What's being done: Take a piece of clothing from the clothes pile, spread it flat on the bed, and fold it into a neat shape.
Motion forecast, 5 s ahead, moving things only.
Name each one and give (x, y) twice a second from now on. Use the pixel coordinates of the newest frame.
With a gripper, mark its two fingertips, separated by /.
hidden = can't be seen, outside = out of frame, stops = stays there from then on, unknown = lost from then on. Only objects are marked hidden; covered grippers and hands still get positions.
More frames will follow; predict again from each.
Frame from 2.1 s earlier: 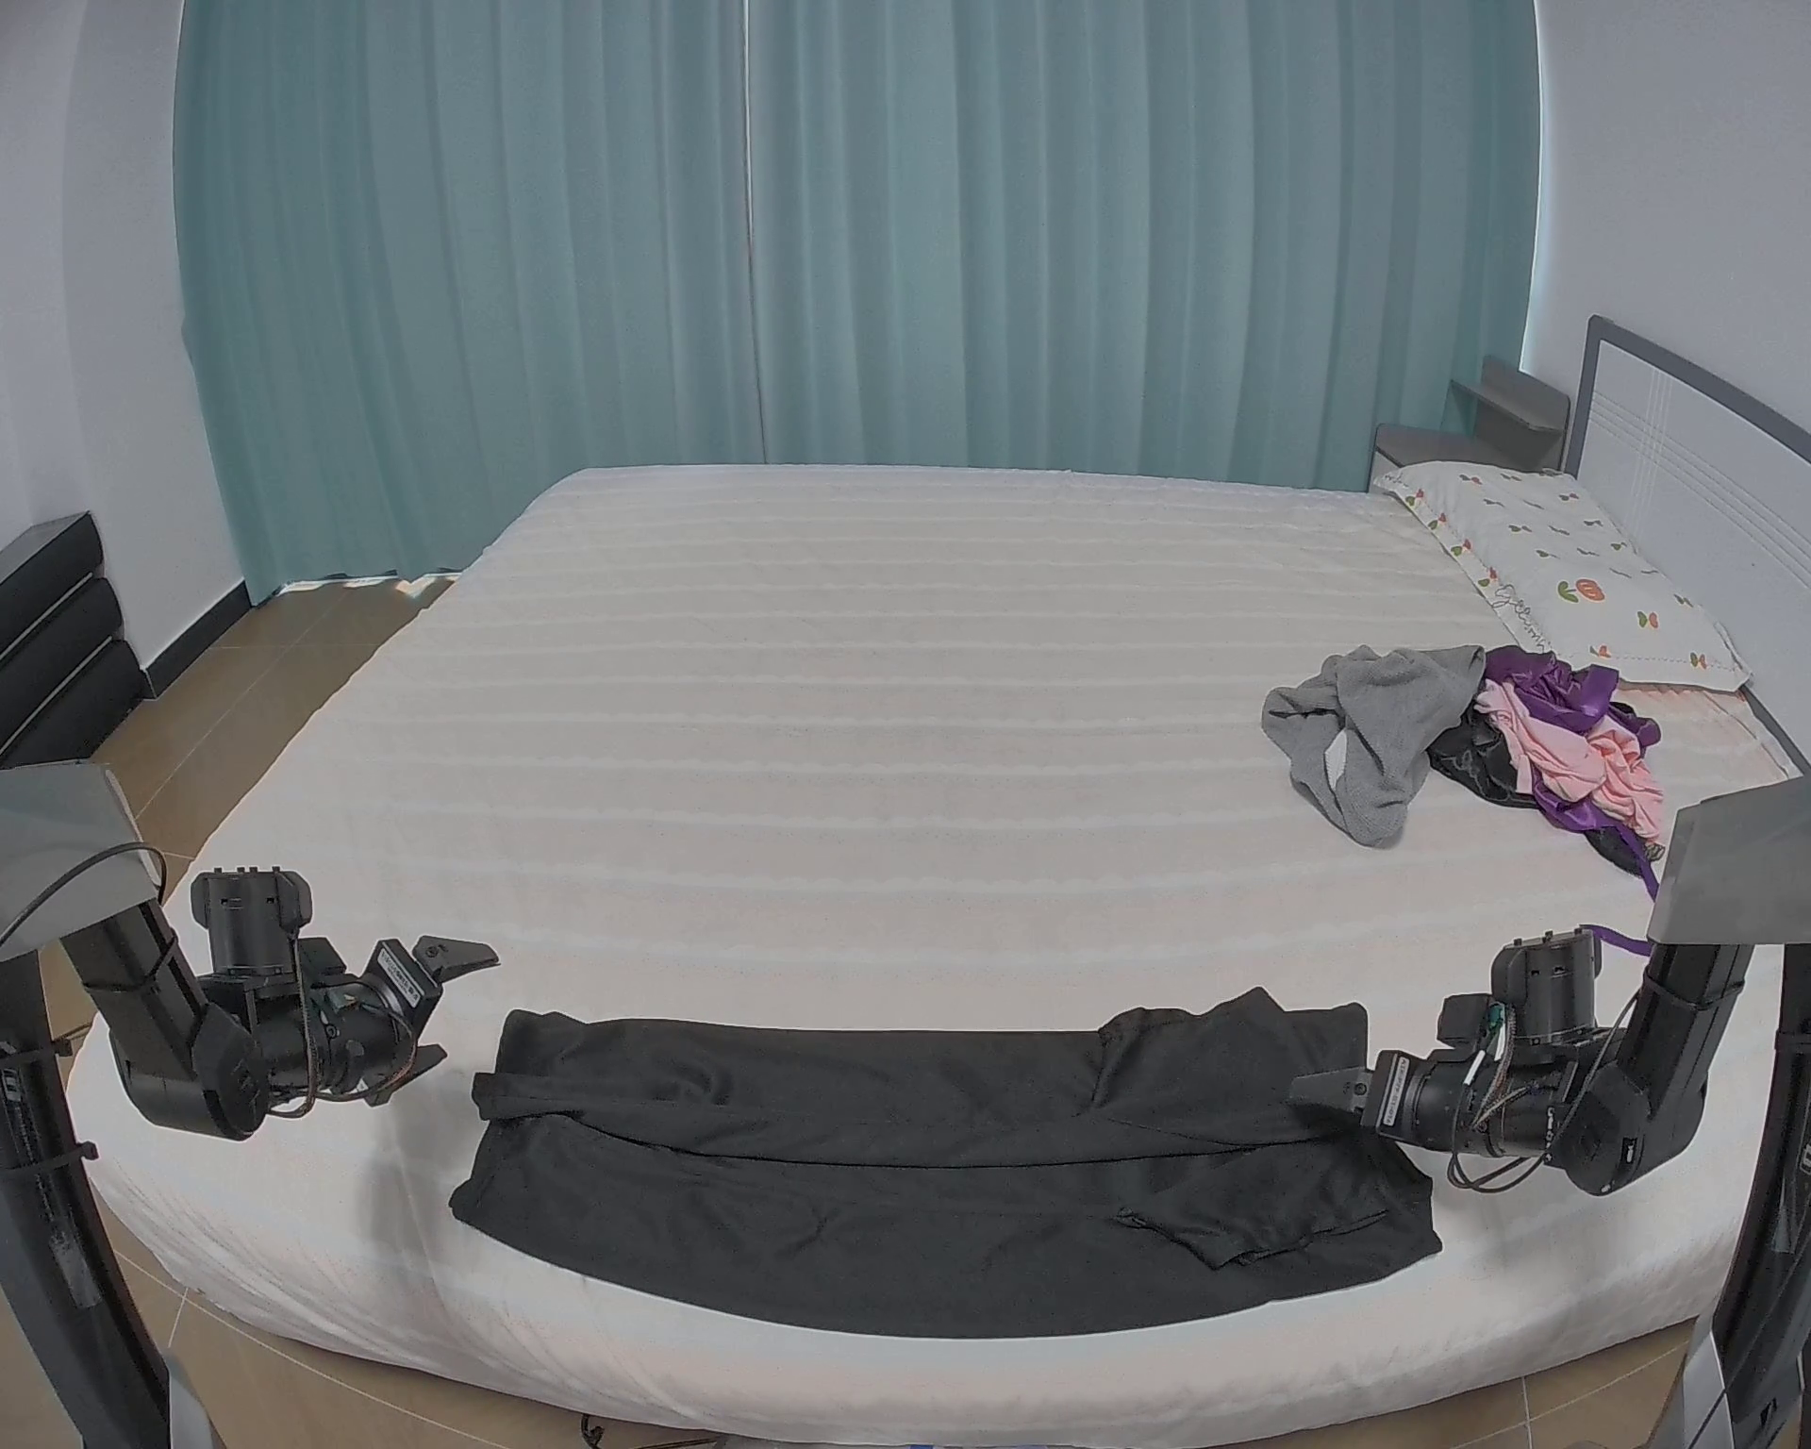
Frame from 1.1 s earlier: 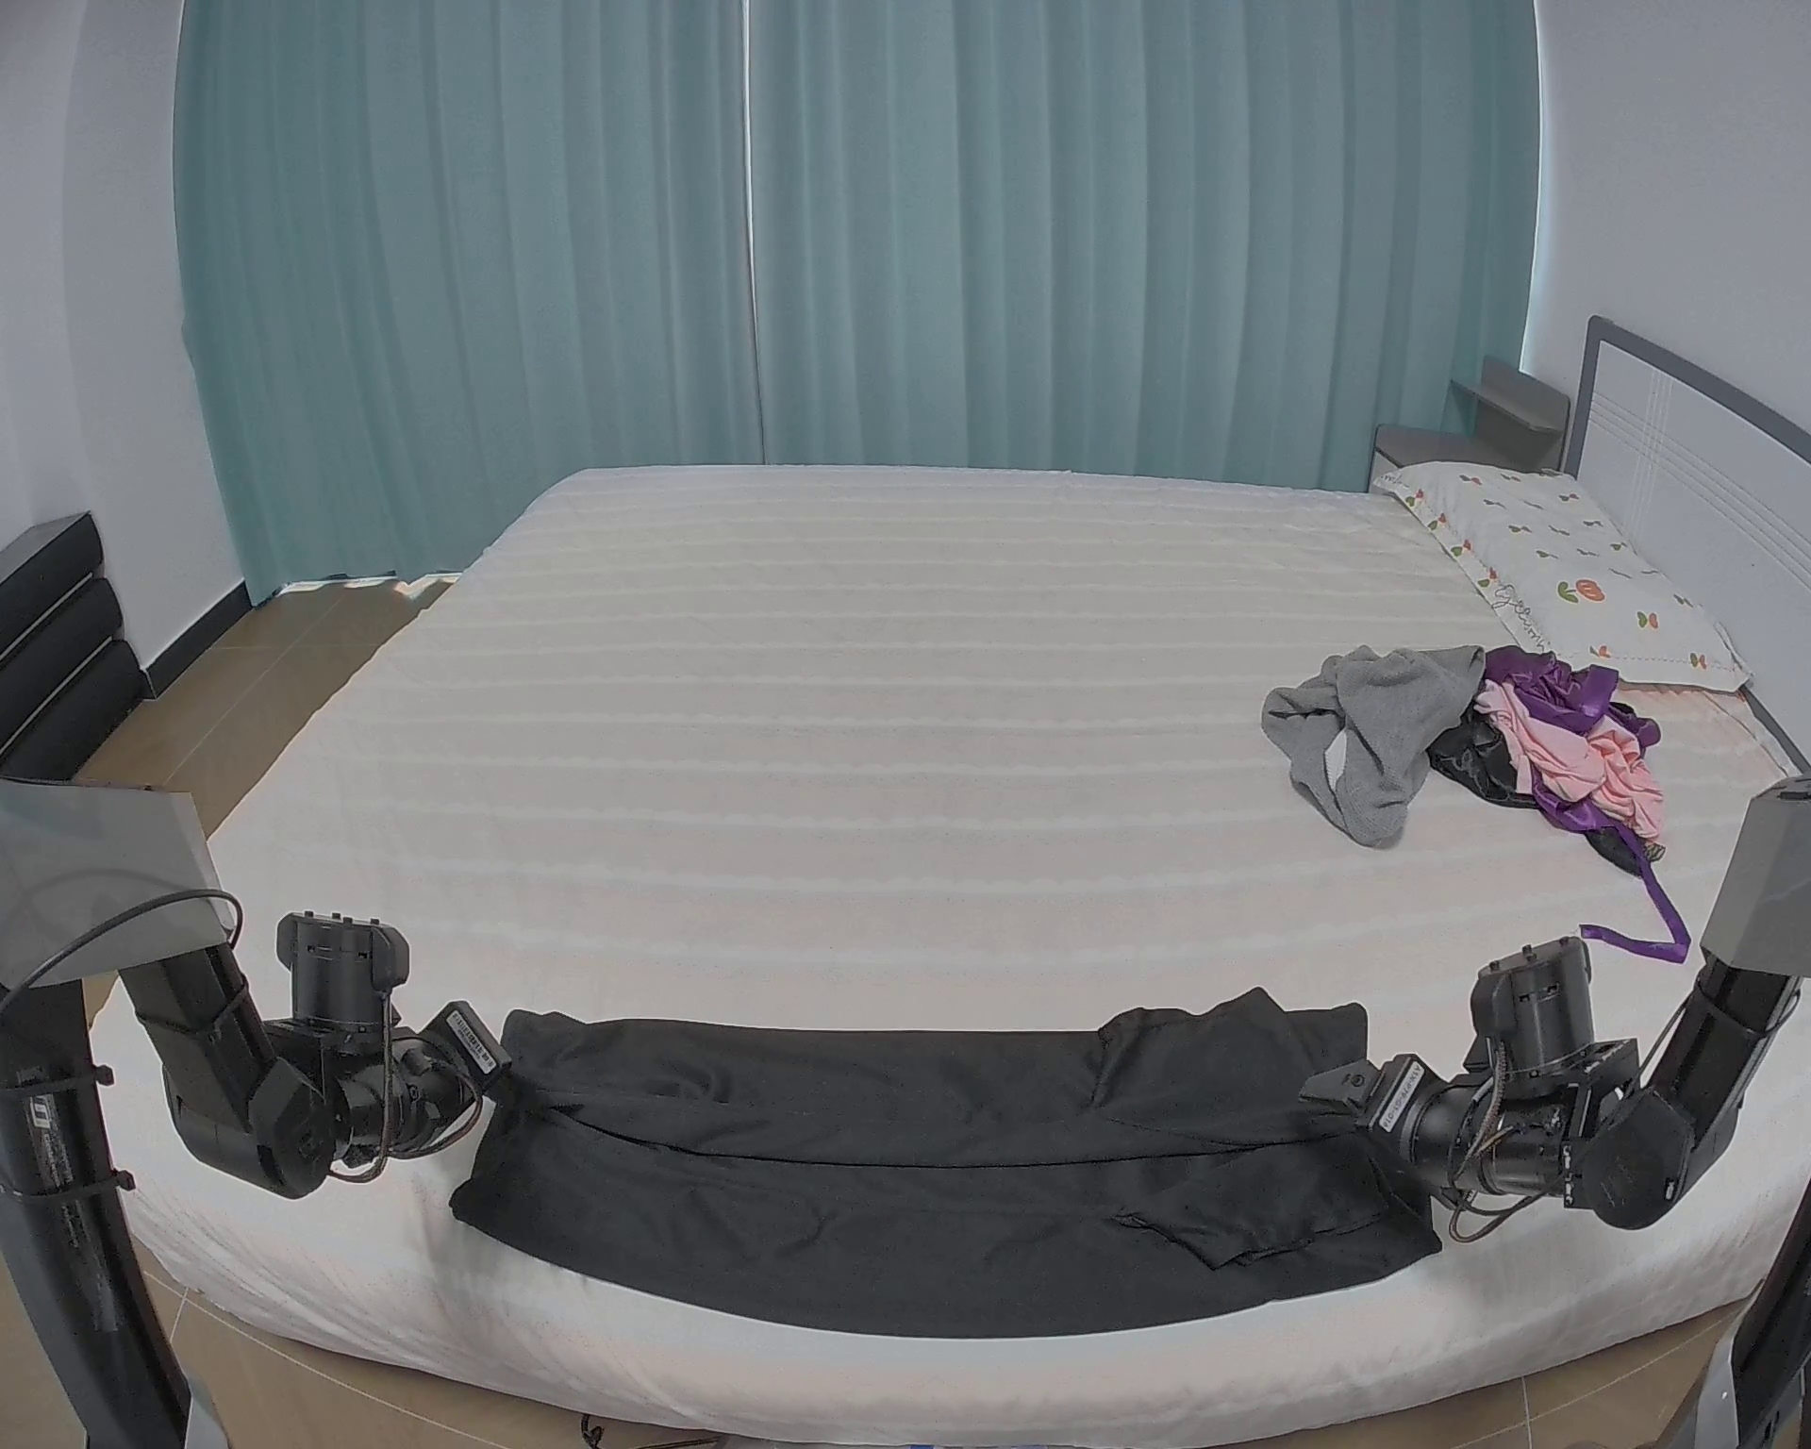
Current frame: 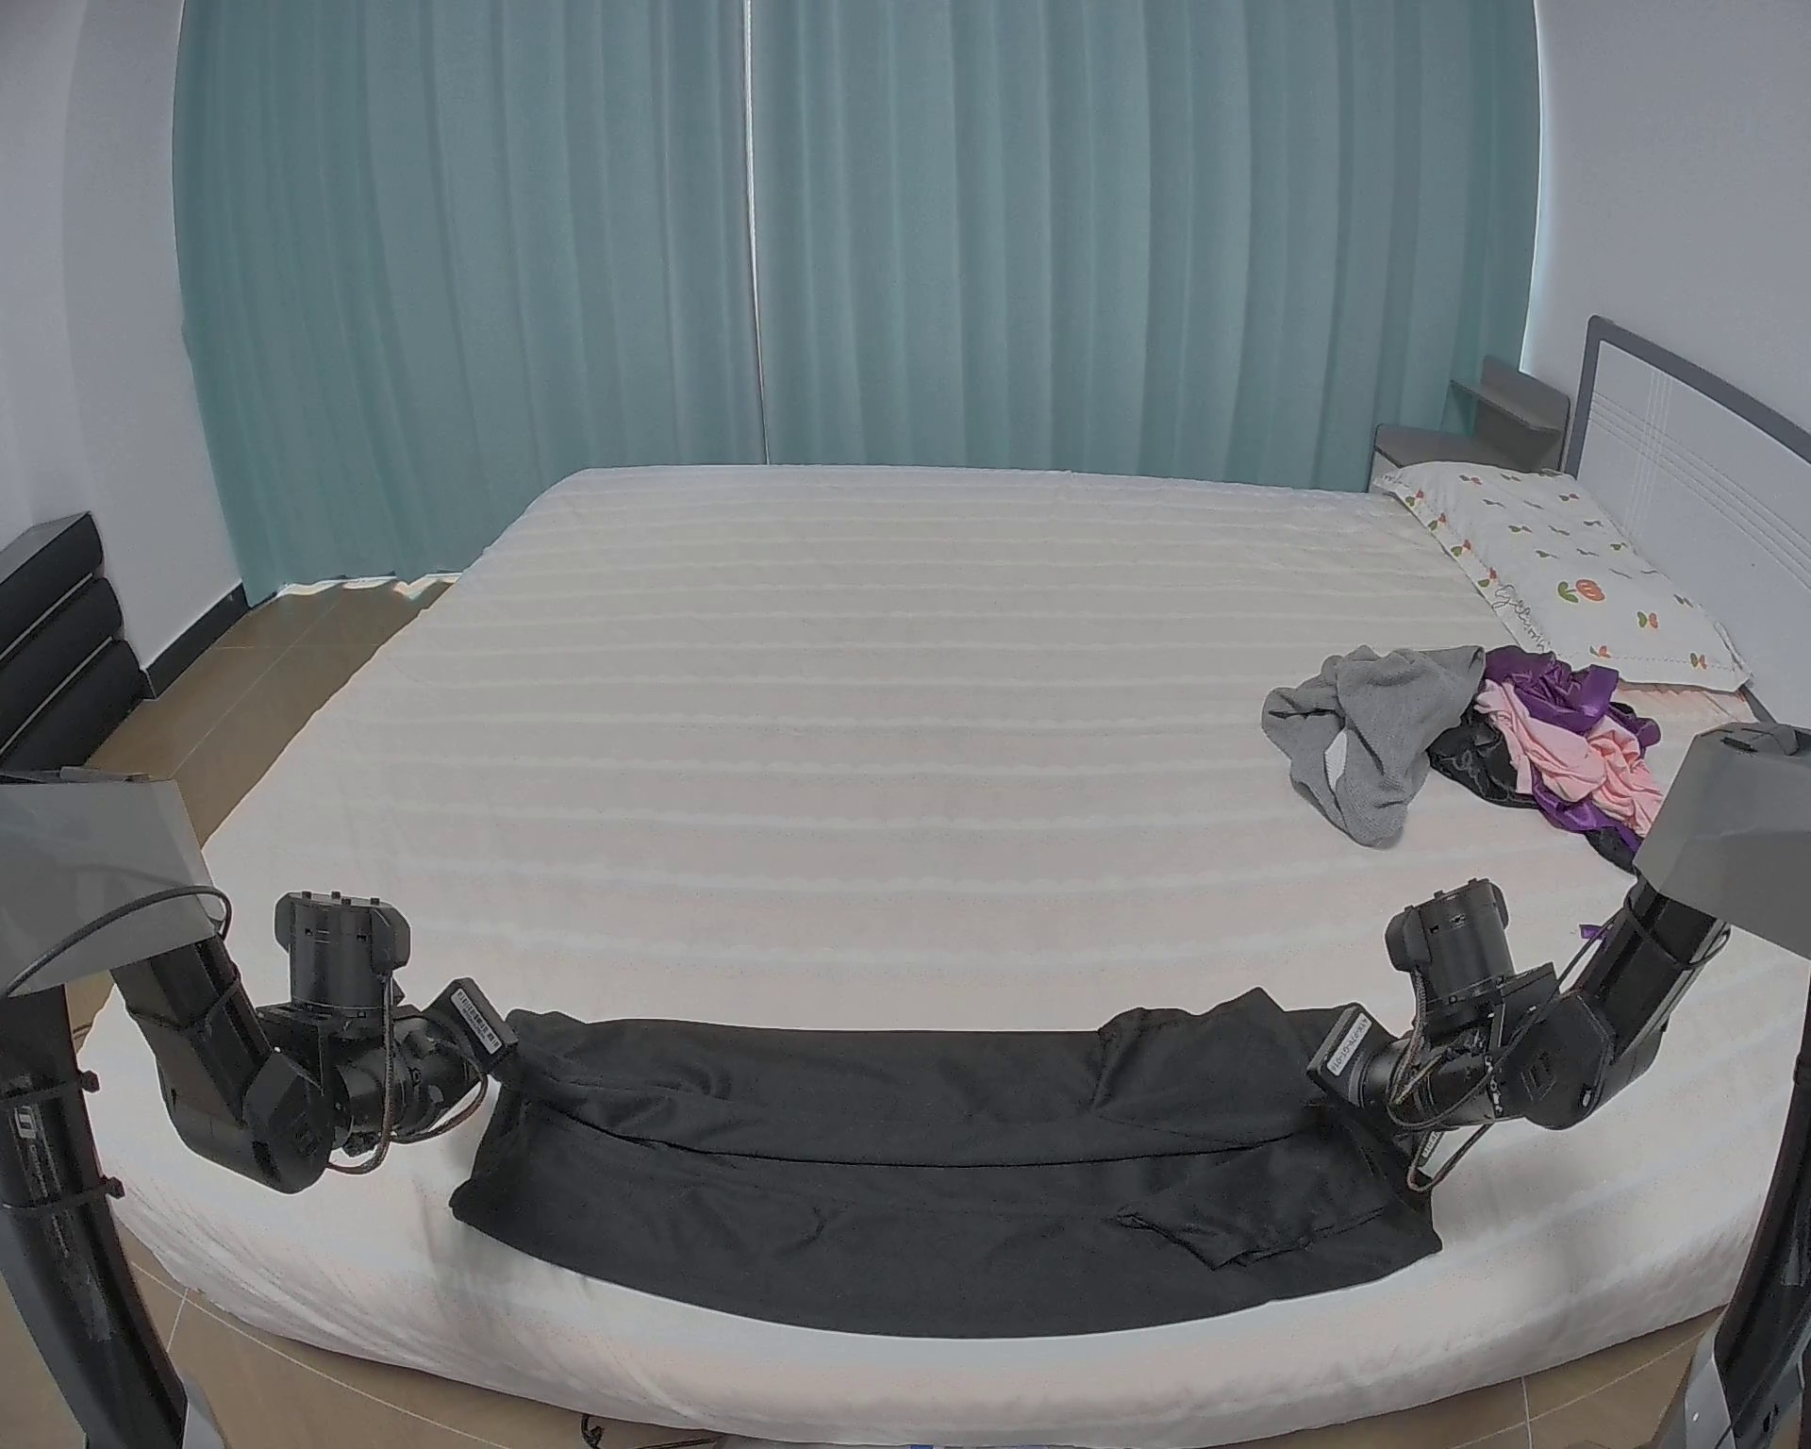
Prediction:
black dress: (951, 1166) (942, 1152) (934, 1101) (940, 1126) (947, 1151) stops
robot's left gripper: (499, 1045)/(504, 1041) (504, 931)/(508, 926) (473, 855)/(476, 850) (490, 1036)/(495, 1033) (485, 1082)/(503, 1071) (451, 1054)/(529, 993) (481, 1023)/(555, 951) (519, 1013)/(531, 1002) (507, 1000)/(511, 996) stops
robot's right gripper: (1319, 1101)/(1324, 1107) (1334, 977)/(1338, 982) (1350, 943)/(1354, 948) (1351, 1072)/(1355, 1075) (1328, 1108)/(1362, 1130) (1328, 990)/(1405, 1067) (1326, 949)/(1391, 1031) (1326, 984)/(1388, 1064) (1313, 981)/(1373, 1055) (1339, 1012)/(1344, 1018) (1359, 1003)/(1362, 1007)

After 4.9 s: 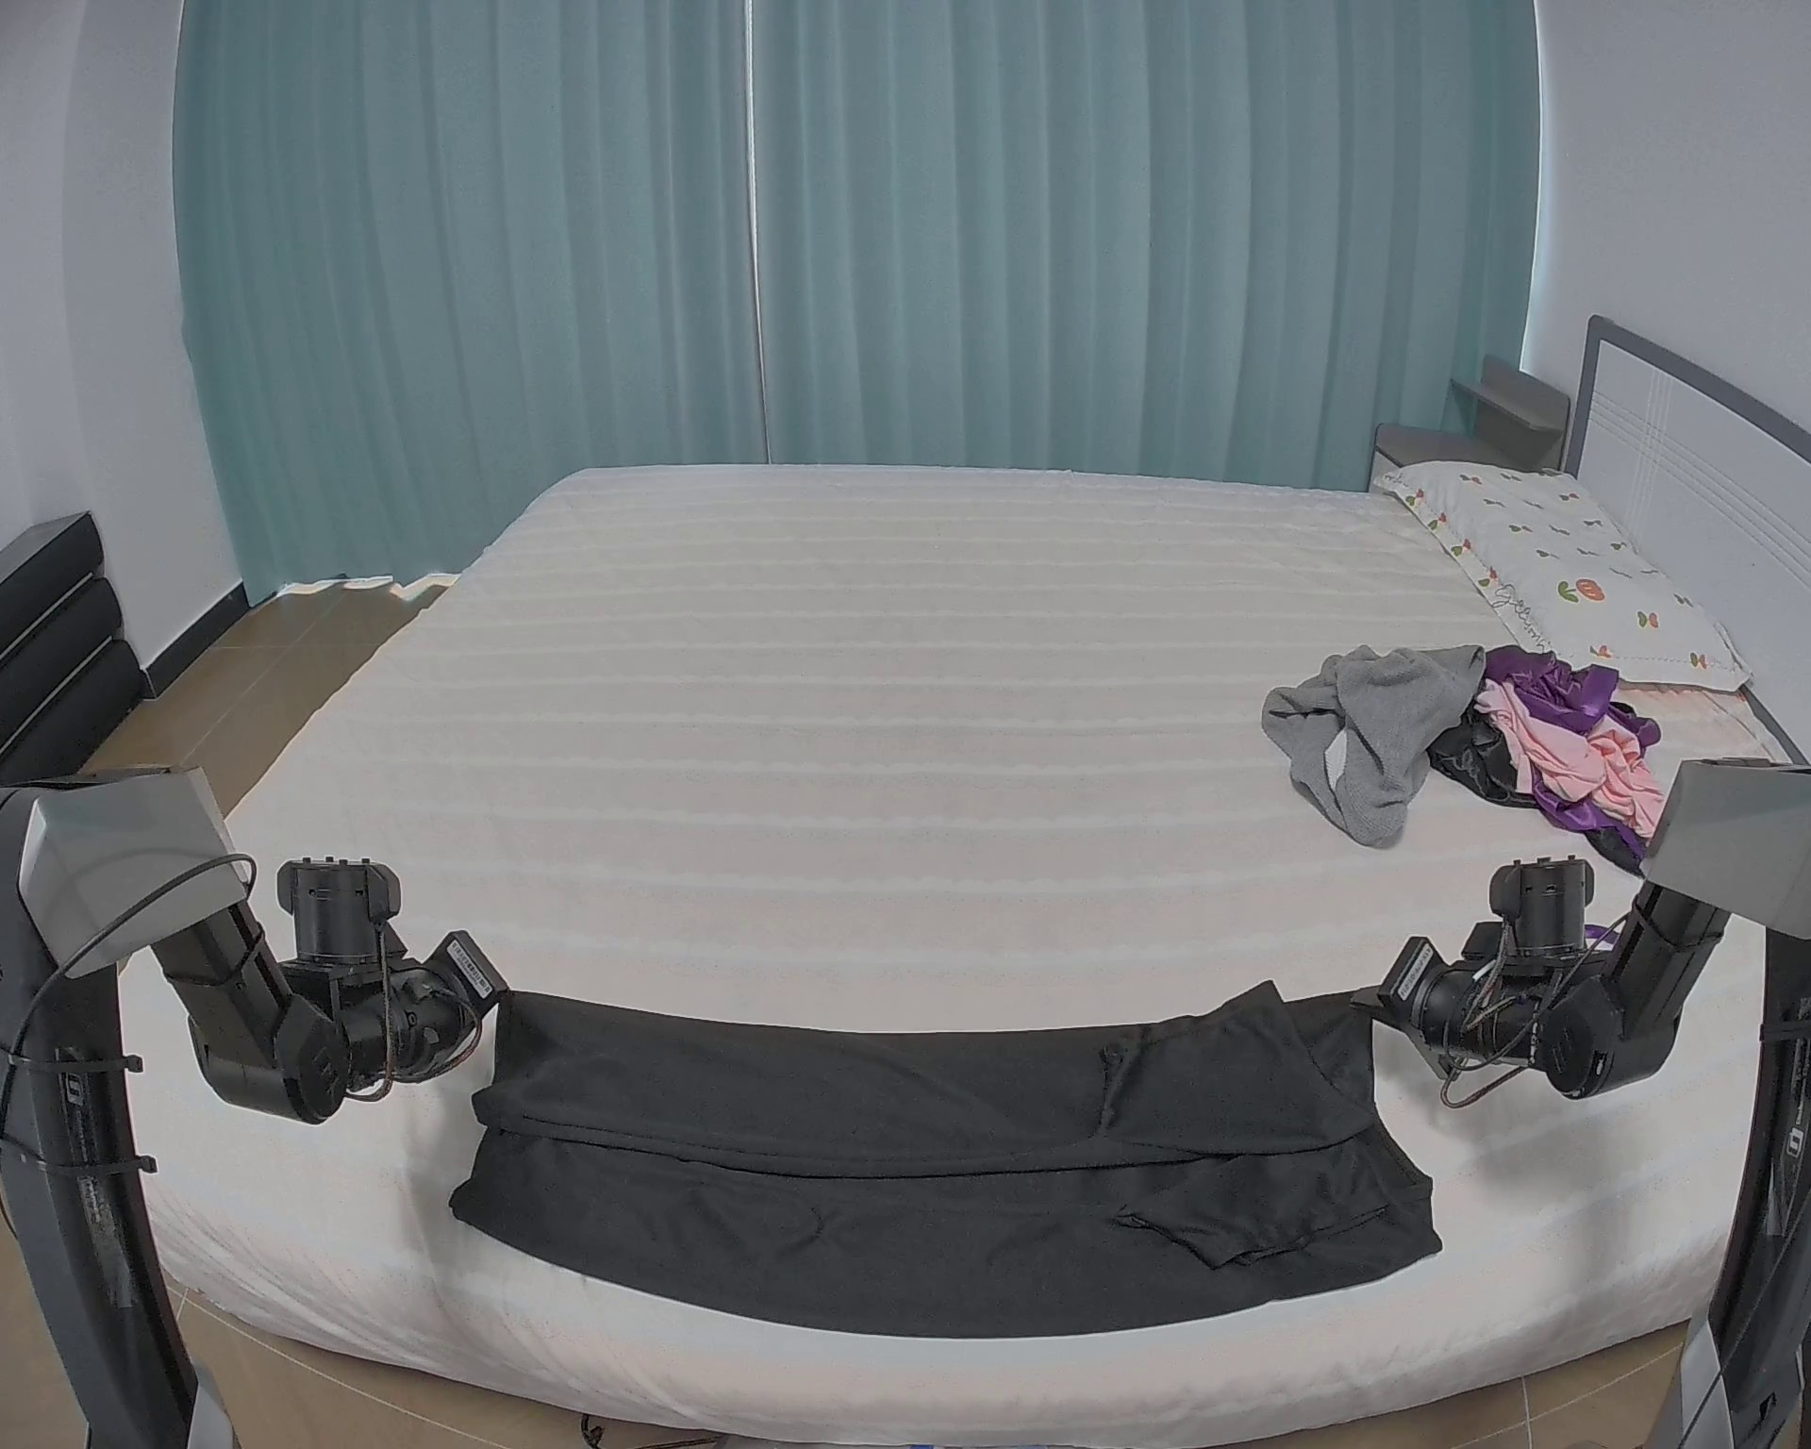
black dress: (948, 1160) (948, 1162) (948, 1163) (948, 1116) (948, 1099) stops
robot's left gripper: (499, 995)/(503, 990) (475, 1026)/(533, 959) (441, 1070)/(502, 977) (443, 1132)/(513, 1045) (459, 1164)/(536, 1085) (484, 1141)/(512, 1116) (465, 1154)/(470, 1151) (425, 1171)/(513, 1111) (428, 1124)/(511, 1049) stops
robot's right gripper: (1358, 1006)/(1361, 1010) (1338, 976)/(1393, 1048) (1375, 983)/(1427, 1066) (1382, 1018)/(1432, 1100) (1378, 1033)/(1429, 1115) (1372, 1033)/(1424, 1114) (1367, 1034)/(1420, 1114) (1327, 1041)/(1382, 1122) (1235, 1103)/(1302, 1176) (1224, 1126)/(1290, 1197) (1233, 1137)/(1282, 1190)

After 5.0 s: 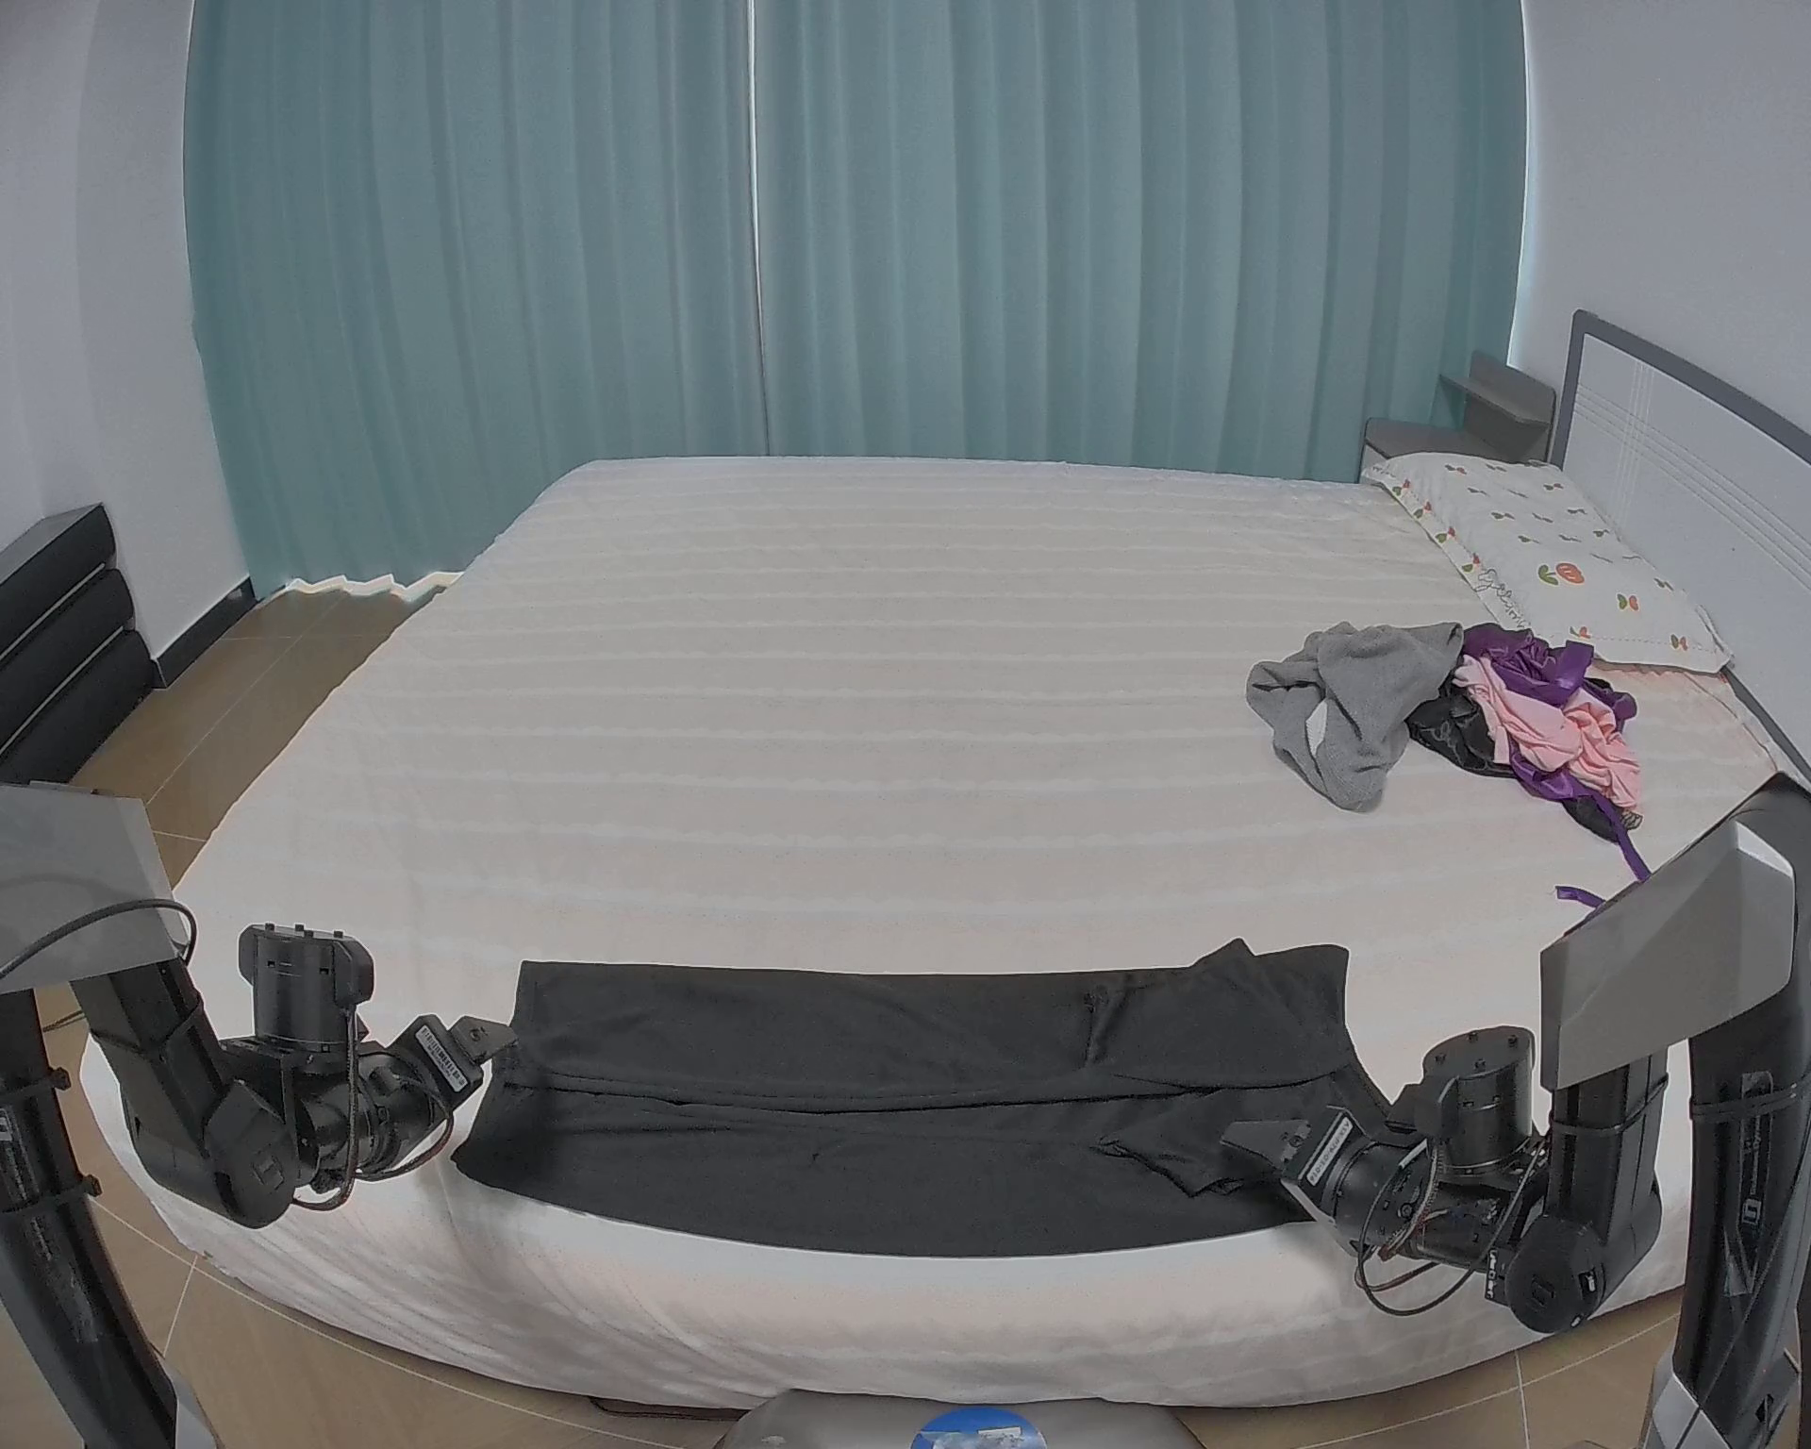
robot's right gripper: (1233, 1137)/(1282, 1190) (1270, 1150)/(1273, 1154) (1274, 1165)/(1295, 1186) (1272, 1060)/(1337, 1132) (1224, 1094)/(1294, 1161) (1238, 1119)/(1307, 1188) (1238, 1089)/(1300, 1167) (1266, 1047)/(1322, 1132) (1249, 1078)/(1309, 1158) (1273, 1121)/(1278, 1128) (1284, 1116)/(1287, 1121)

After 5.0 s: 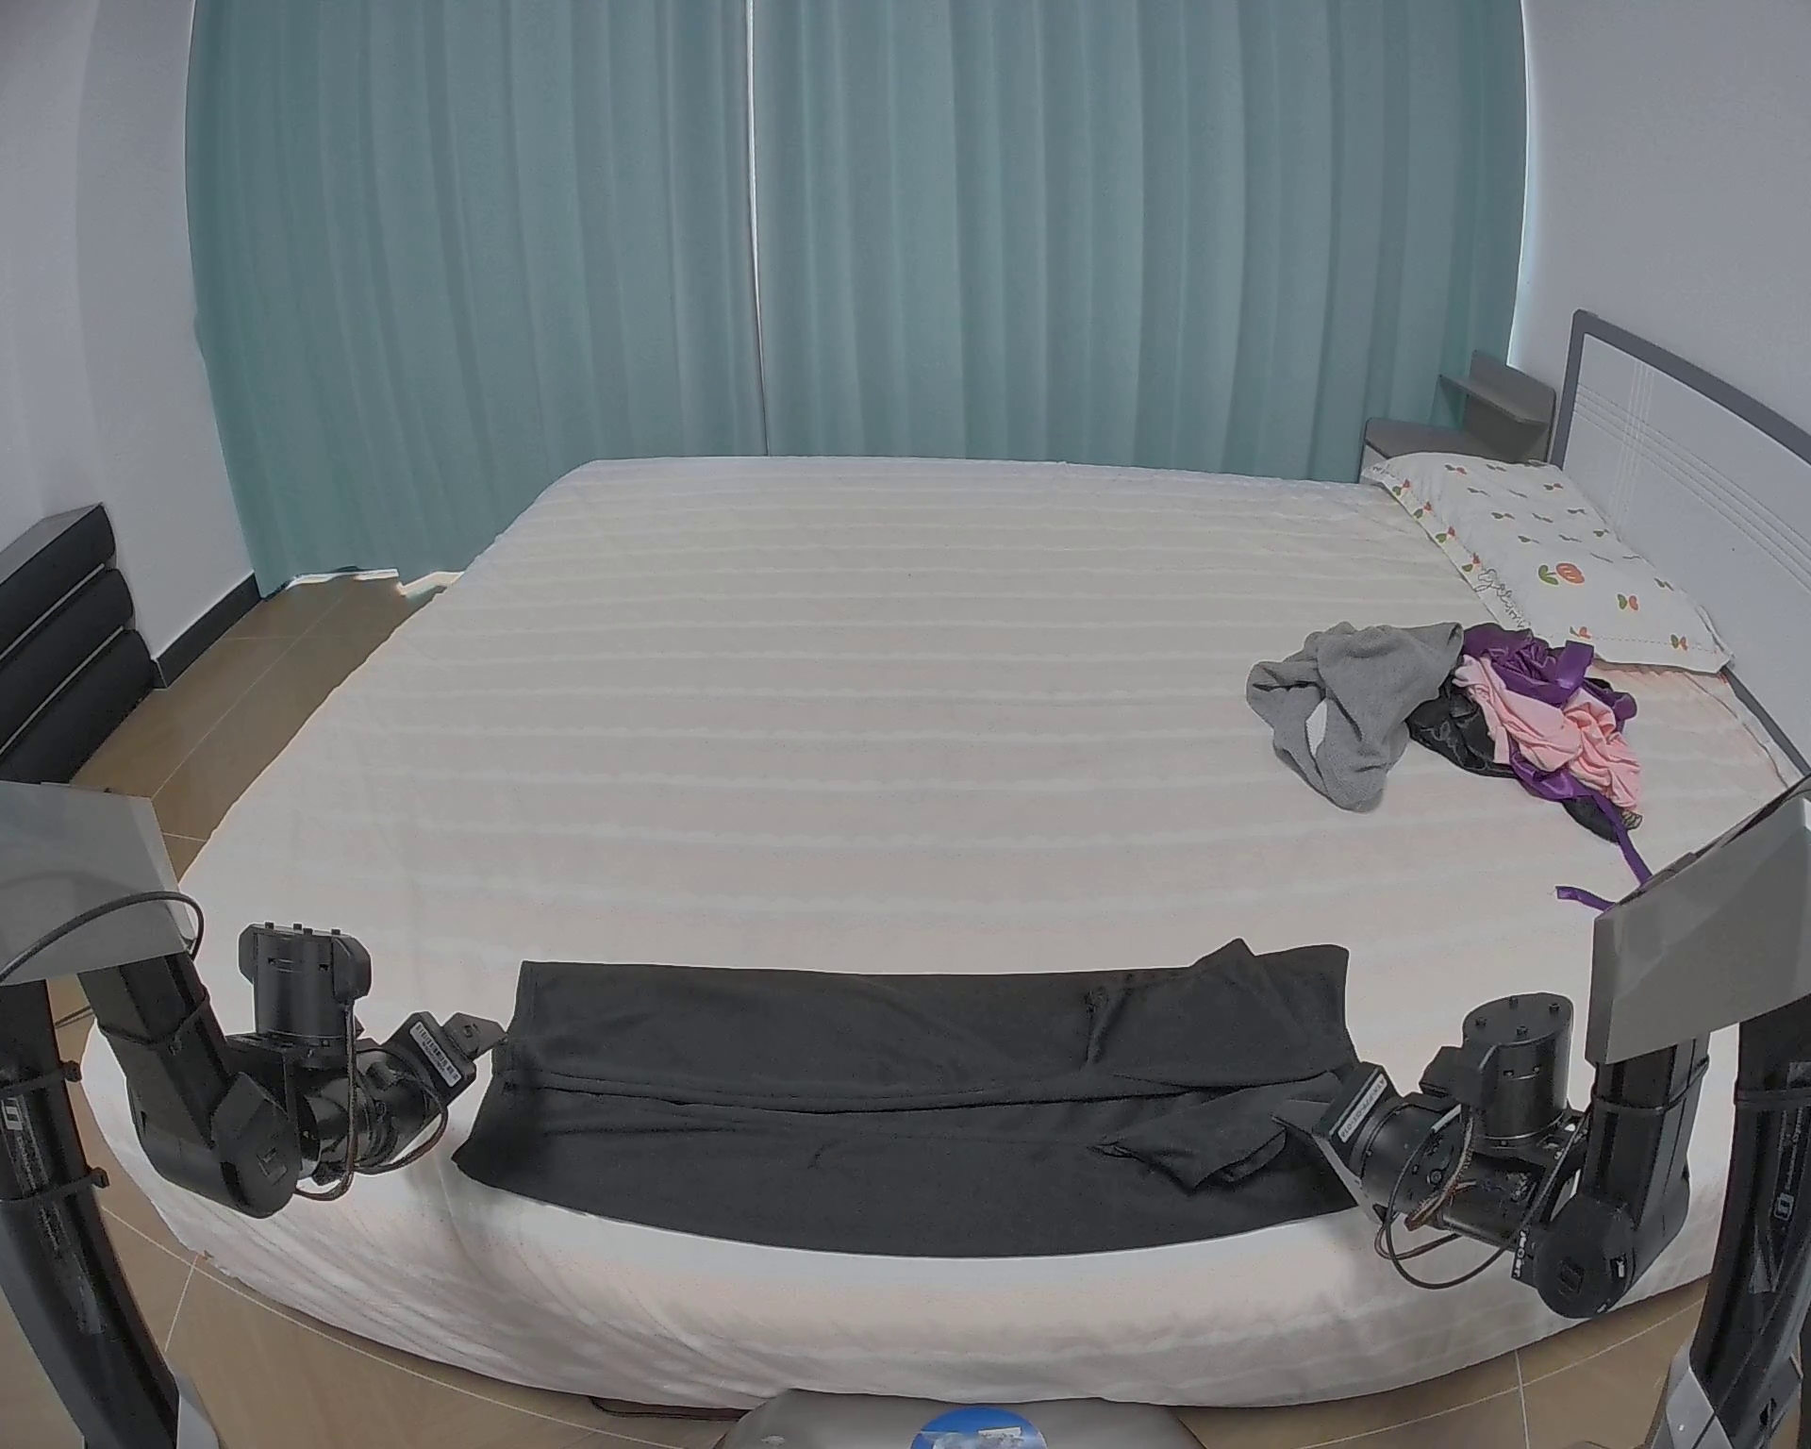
black dress: (942, 1101) (942, 1101) (942, 1101) (942, 1101) (942, 1101) (942, 1101) (942, 1109) (942, 1141) stops
robot's left gripper: (417, 1115)/(498, 1038) (418, 1117)/(498, 1040) (418, 1117)/(498, 1040) (416, 1117)/(495, 1040) (415, 1116)/(494, 1039) (416, 1115)/(495, 1038) (415, 1106)/(493, 1028) (444, 1065)/(517, 983) (495, 993)/(575, 930) (518, 1012)/(578, 973) (523, 968)/(527, 965)
robot's right gripper: (1284, 1116)/(1287, 1121) (1280, 1159)/(1284, 1163) (1270, 1129)/(1343, 1192) (1291, 1067)/(1355, 1137) (1223, 1075)/(1291, 1140) (1250, 1101)/(1320, 1167) (1289, 1052)/(1351, 1127) (1309, 1034)/(1368, 1111) stops

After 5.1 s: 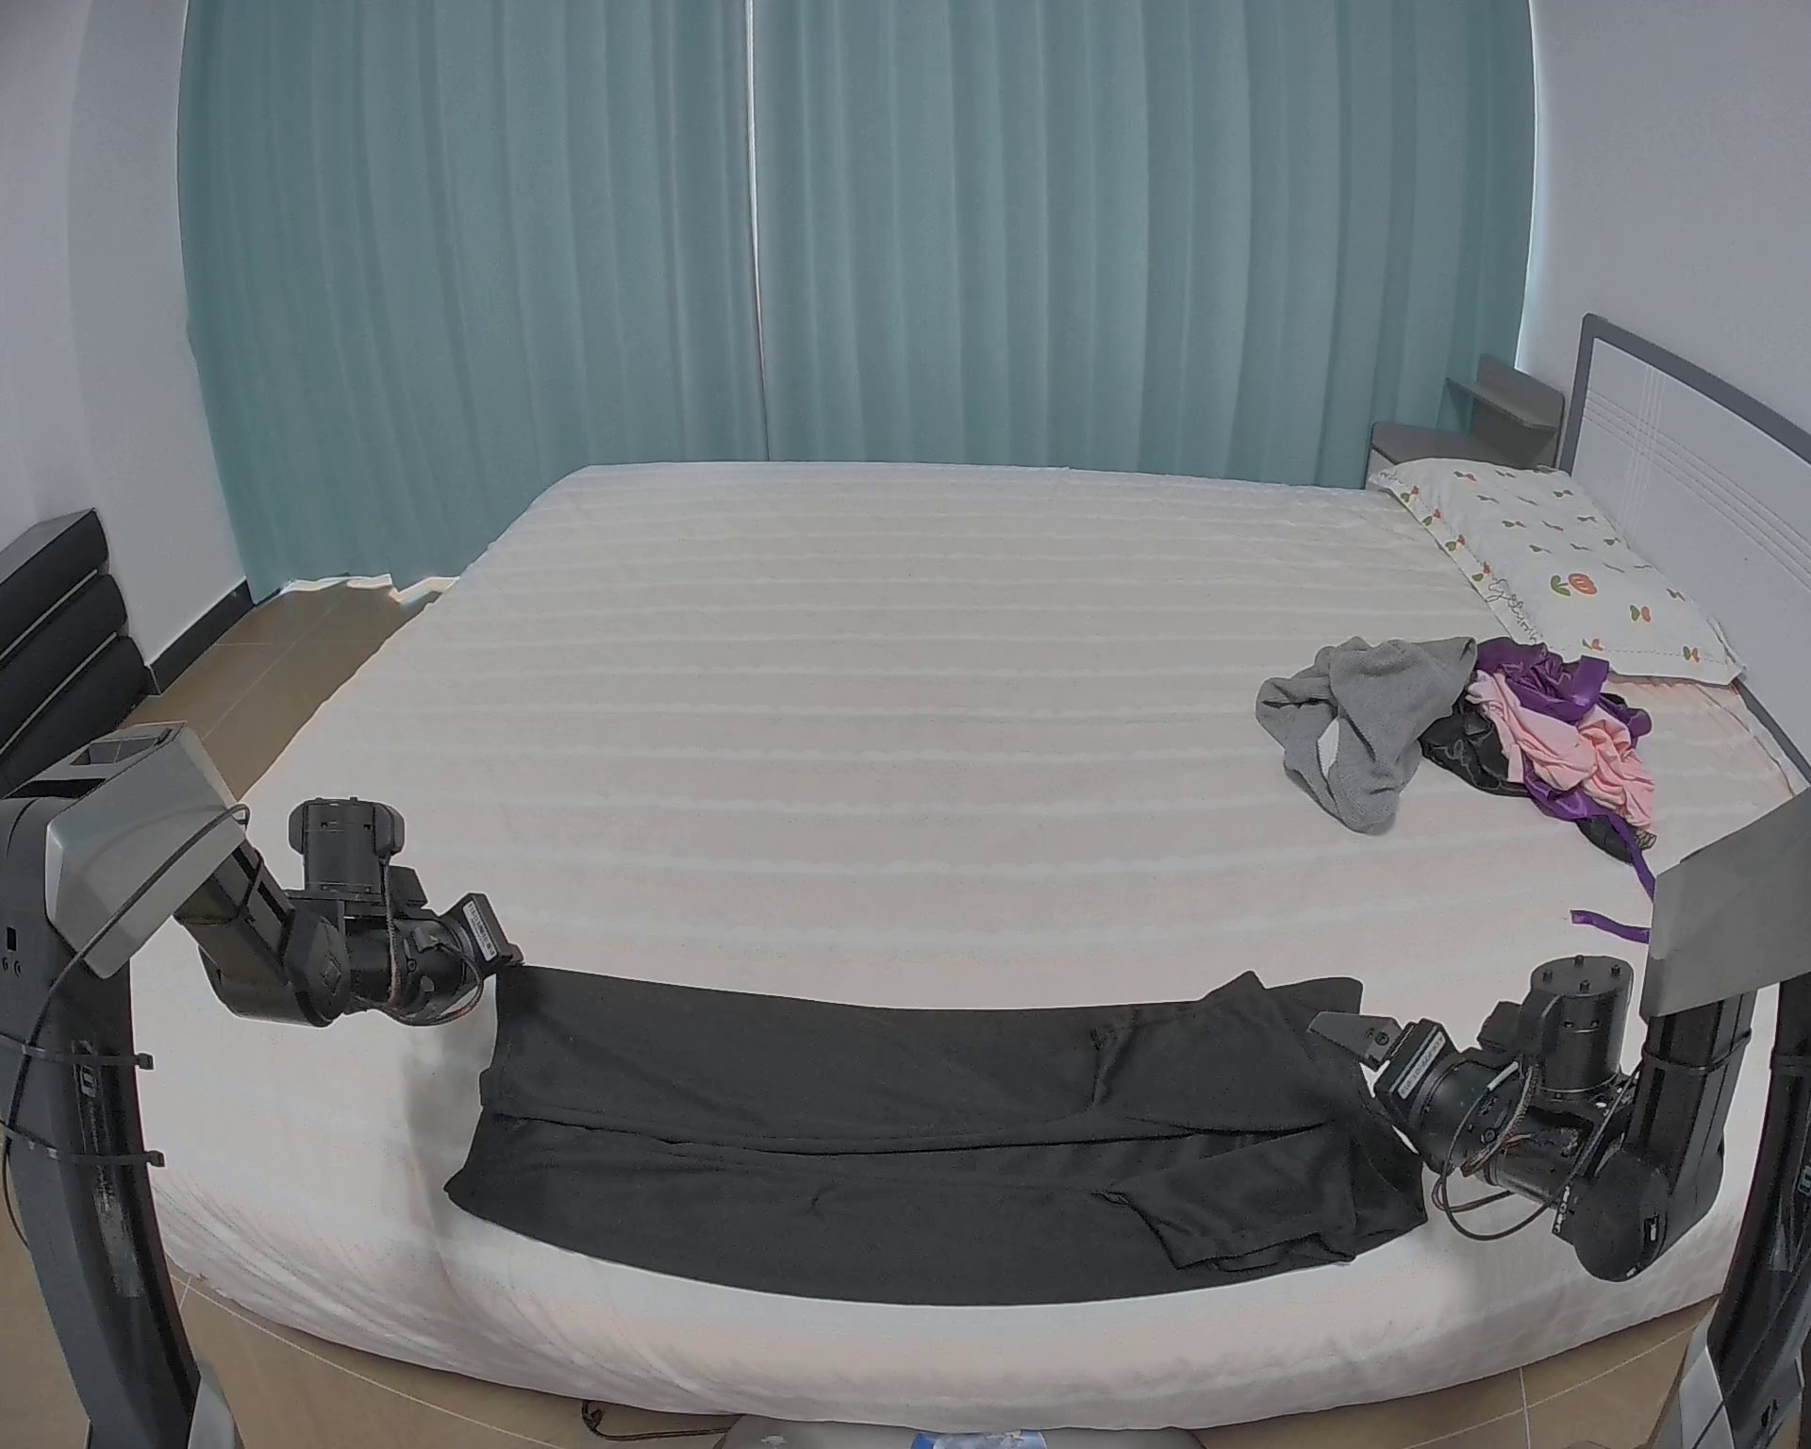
black dress: (940, 1135) (937, 1132) (940, 1135) (940, 1135) (940, 1135) (940, 1135) (942, 1110) (942, 1095) stops
robot's left gripper: (517, 962)/(521, 959) (513, 951)/(517, 948) (515, 960)/(519, 956) (517, 969)/(521, 965) (515, 974)/(521, 969) (472, 1014)/(542, 946) (455, 1114)/(524, 1037) (445, 1135)/(523, 1065) (466, 1149)/(528, 1102) (461, 1158)/(468, 1155) (430, 1170)/(499, 1135)
robot's right gripper: (1319, 1030)/(1376, 1106) (1296, 1003)/(1361, 1073) (1312, 955)/(1376, 1022) (1331, 980)/(1337, 986) (1336, 976)/(1341, 981) (1339, 954)/(1392, 1031) (1376, 993)/(1417, 1079) (1368, 1036)/(1405, 1125) (1370, 1035)/(1406, 1125) (1379, 1031)/(1414, 1122) (1389, 1021)/(1424, 1112)

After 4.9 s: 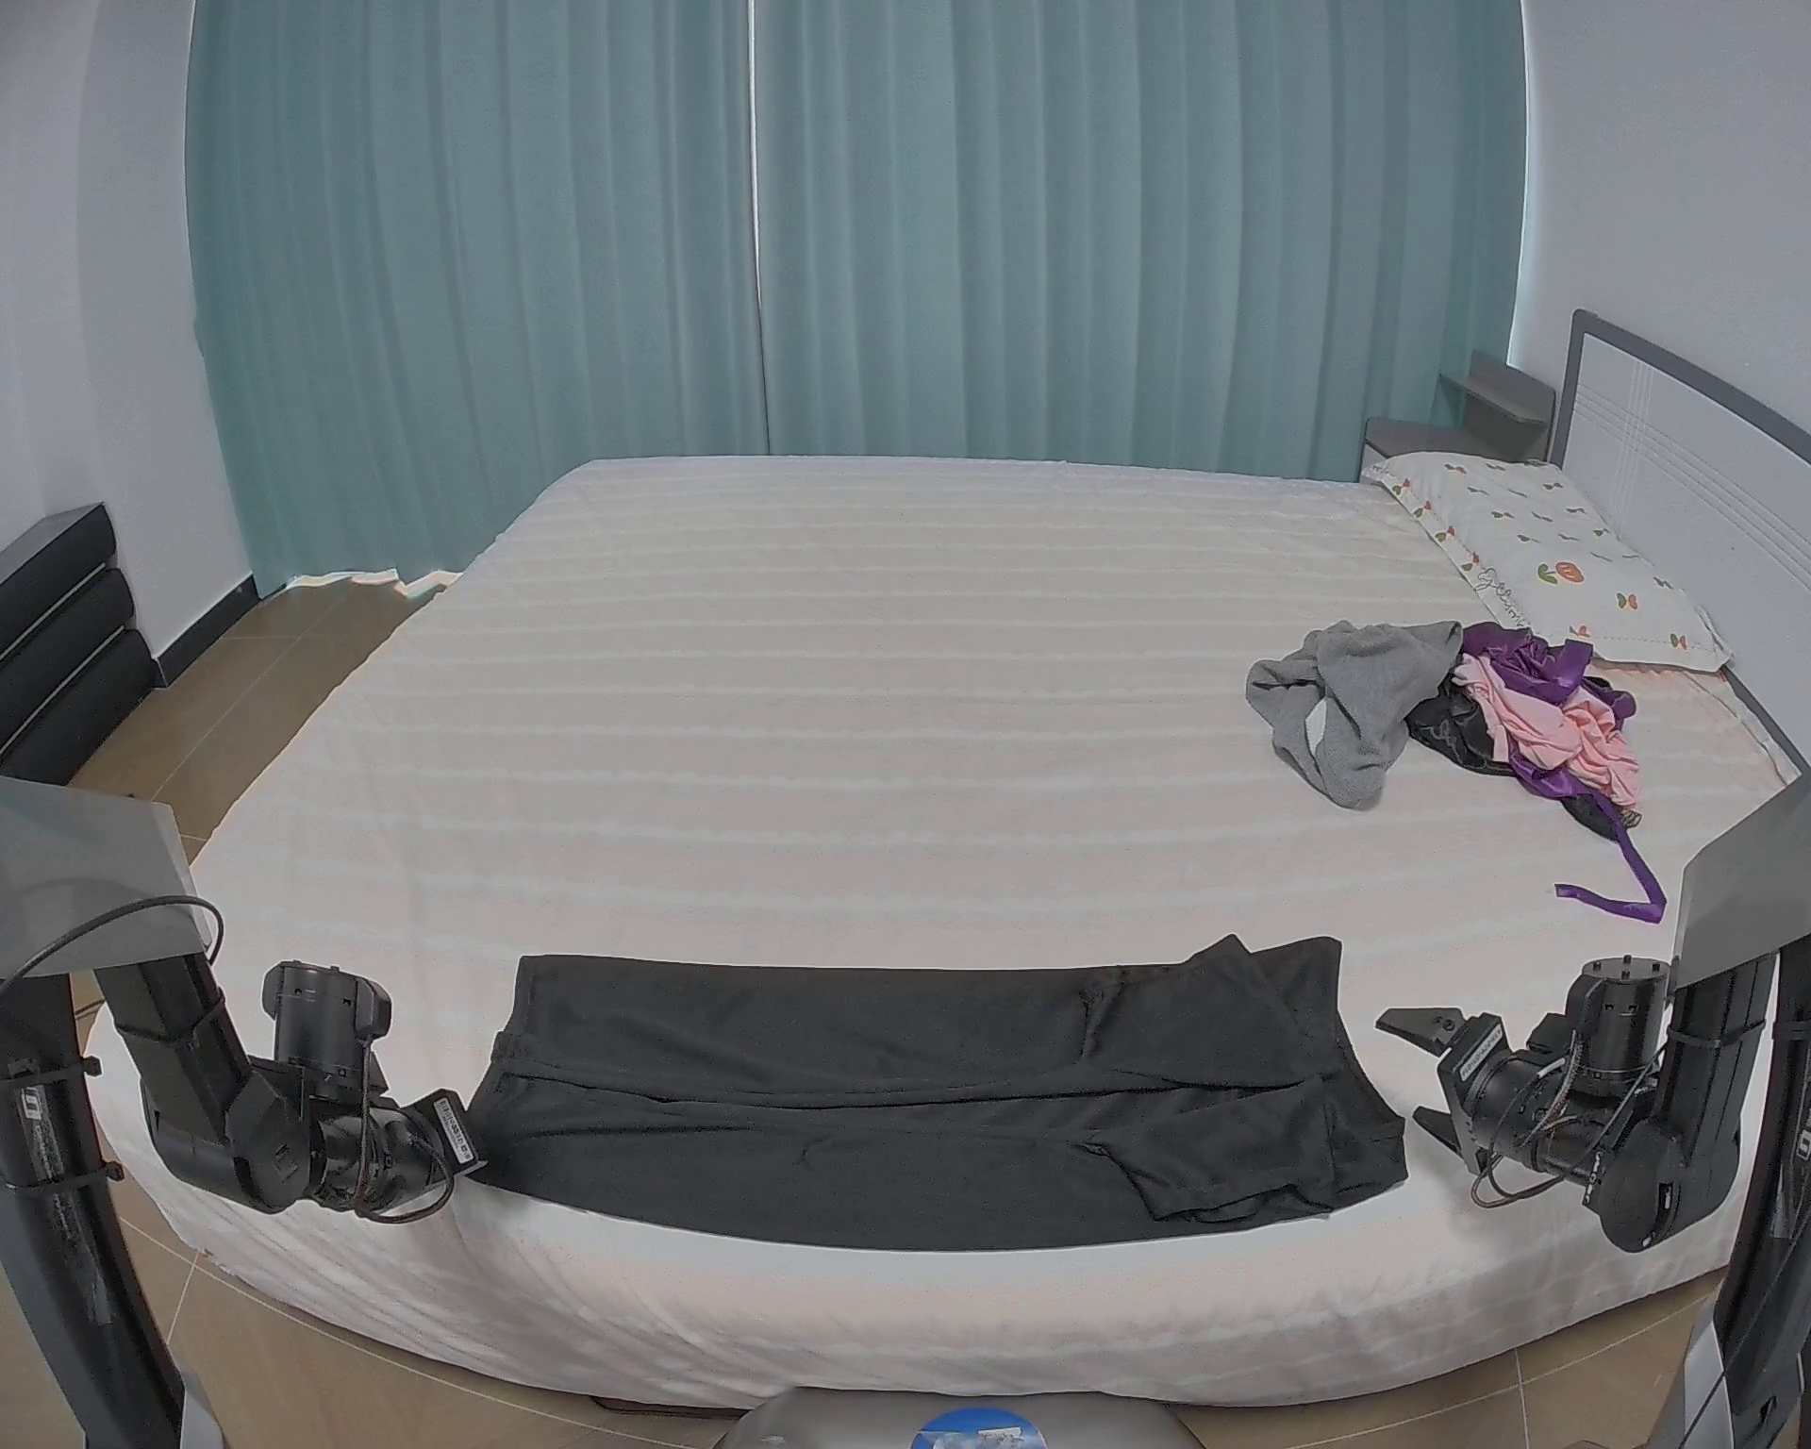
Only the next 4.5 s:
black dress: (934, 1095) (934, 1095) (934, 1095) (934, 1095) (932, 1095) (931, 1093) (931, 1067) (922, 1059) (882, 1062) (835, 1067)
robot's left gripper: (449, 1167)/(479, 1152) (418, 1108)/(500, 1045) (466, 1016)/(551, 969) (490, 1064)/(580, 1042) (531, 1062)/(538, 1060) (521, 1042)/(528, 1040) (523, 1027)/(529, 1025) (540, 998)/(547, 994) (583, 954)/(590, 950) (689, 948)/(698, 944)

